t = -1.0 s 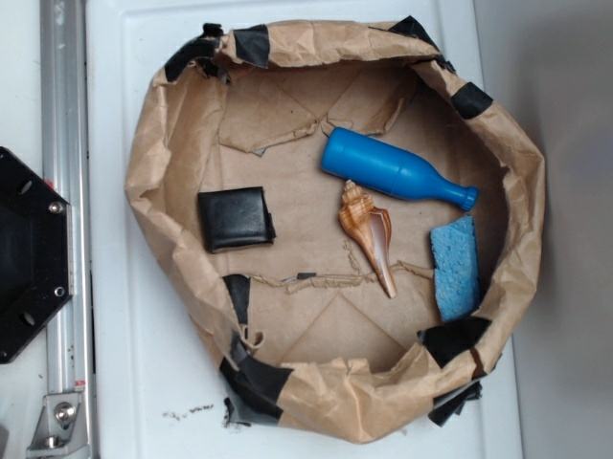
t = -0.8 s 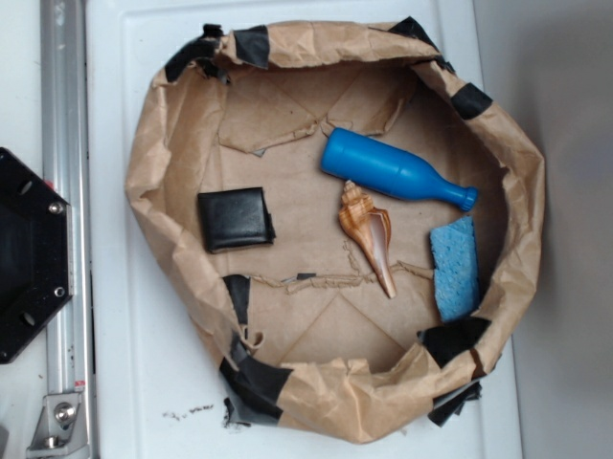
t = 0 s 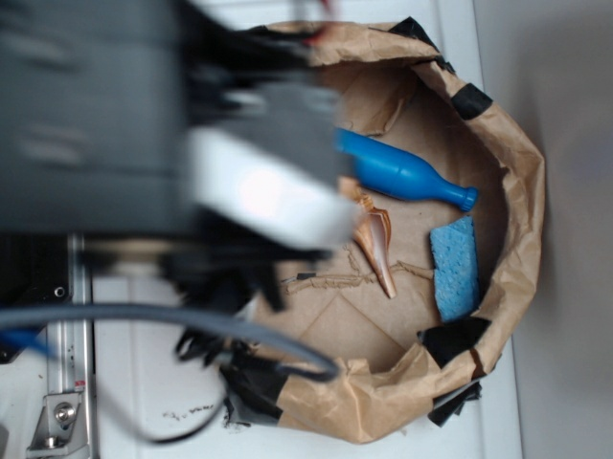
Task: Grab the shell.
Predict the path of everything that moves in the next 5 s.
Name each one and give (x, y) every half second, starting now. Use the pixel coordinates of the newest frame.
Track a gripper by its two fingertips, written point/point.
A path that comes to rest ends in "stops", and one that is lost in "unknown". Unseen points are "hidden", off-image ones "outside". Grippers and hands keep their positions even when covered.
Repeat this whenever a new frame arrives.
orange spiral seashell: (367, 233) (367, 233) hidden (349, 236) hidden hidden (328, 227) (326, 227) hidden hidden hidden
blue plastic bottle: (393, 169) hidden hidden (380, 156) (380, 156) hidden (380, 156) (380, 156) (382, 162) (385, 156) (385, 156)
black robot gripper: (244, 148)/(235, 258) (345, 171)/(333, 260) (369, 186)/(345, 268) (373, 214)/(338, 278) (354, 206)/(330, 282) (342, 166)/(326, 254) (321, 148)/(297, 229) (337, 168)/(309, 245) (302, 186)/(283, 263) (275, 197)/(265, 246) (266, 194)/(260, 233)

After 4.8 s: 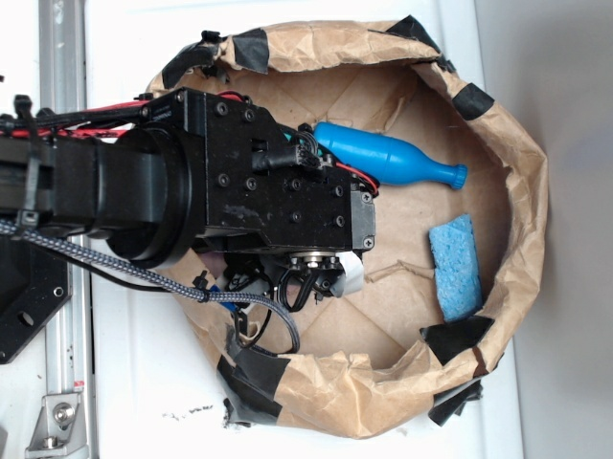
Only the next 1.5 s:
black robot gripper: (254, 201)/(247, 239) (285, 183)/(278, 224) (315, 166)/(309, 208) (346, 149)/(340, 192)

